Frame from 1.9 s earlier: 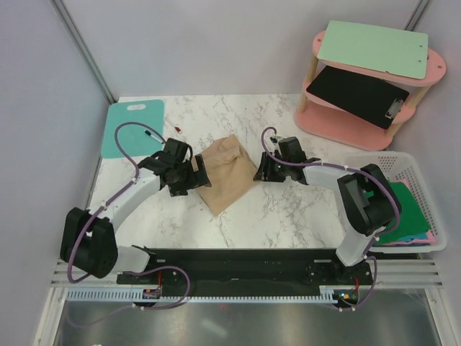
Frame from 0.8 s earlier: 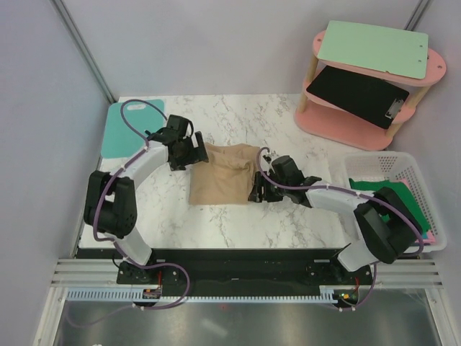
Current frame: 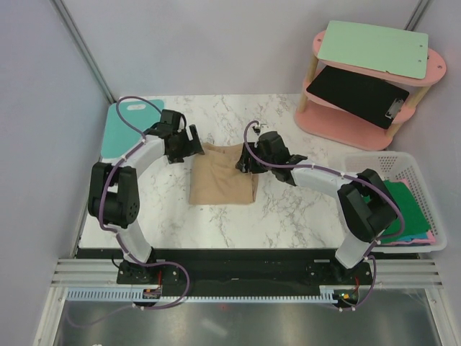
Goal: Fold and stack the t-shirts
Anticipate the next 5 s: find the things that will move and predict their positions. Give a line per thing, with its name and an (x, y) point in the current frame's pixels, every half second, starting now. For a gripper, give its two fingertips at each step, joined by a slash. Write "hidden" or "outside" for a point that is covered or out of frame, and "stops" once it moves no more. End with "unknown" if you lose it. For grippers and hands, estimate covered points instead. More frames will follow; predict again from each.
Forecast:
tan folded t-shirt: (223, 174) (224, 173) (224, 171) (227, 161) (227, 151) (227, 152) (227, 152) (227, 147) stops
robot's left gripper: (184, 160)/(203, 153) (199, 152)/(199, 152) (195, 143)/(195, 143) (198, 133)/(198, 133) (190, 136)/(205, 126) (192, 137)/(209, 129) (210, 141)/(210, 141) (212, 136)/(212, 136) (210, 142)/(210, 142) (203, 144)/(203, 144) (214, 133)/(214, 133)
robot's right gripper: (237, 166)/(248, 166) (240, 161)/(240, 161) (248, 148)/(248, 148) (251, 138)/(251, 138) (249, 127)/(266, 133) (254, 123)/(268, 126) (239, 134)/(239, 134) (242, 134)/(242, 134) (244, 133)/(244, 133) (253, 133)/(253, 133) (232, 150)/(232, 150)

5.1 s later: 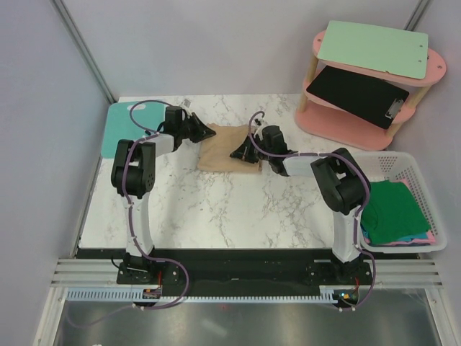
tan folded t-shirt: (230, 149) (229, 151) (230, 151) (231, 151) (232, 151) (232, 151) (232, 151) (233, 151) (212, 167) (199, 174) (197, 174)
robot's left gripper: (215, 133)/(215, 133) (212, 129)/(212, 129) (208, 143)/(208, 143) (217, 163)/(217, 163) (215, 176)/(215, 176) (197, 144)/(212, 137) (191, 159)/(207, 152) (208, 157)/(208, 157) (183, 177)/(183, 177) (154, 170)/(178, 164) (223, 153)/(223, 153)
robot's right gripper: (232, 155)/(232, 155) (237, 173)/(237, 173) (237, 170)/(237, 170) (236, 144)/(236, 144) (241, 144)/(241, 144) (249, 131)/(252, 131) (264, 140)/(281, 142) (267, 145)/(285, 147) (267, 151)/(286, 153) (266, 155)/(285, 156) (269, 155)/(288, 157)

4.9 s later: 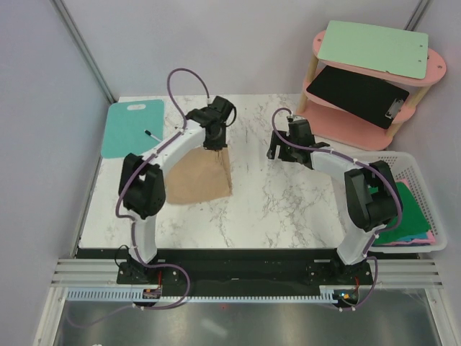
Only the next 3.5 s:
tan folded t-shirt: (197, 174) (197, 174) (196, 175) (178, 185) (142, 201) (115, 216) stops
robot's left gripper: (217, 150)/(217, 150) (236, 157)/(236, 157) (224, 163)/(224, 163) (204, 171)/(204, 171) (171, 189)/(171, 189) (148, 204)/(148, 204) (151, 184)/(175, 182) (194, 175)/(216, 176)
robot's right gripper: (268, 154)/(287, 157) (273, 154)/(292, 157) (274, 154)/(294, 157) (275, 154)/(295, 157) (275, 154)/(295, 158) (274, 154)/(294, 158) (275, 154)/(294, 158) (278, 155)/(298, 159)

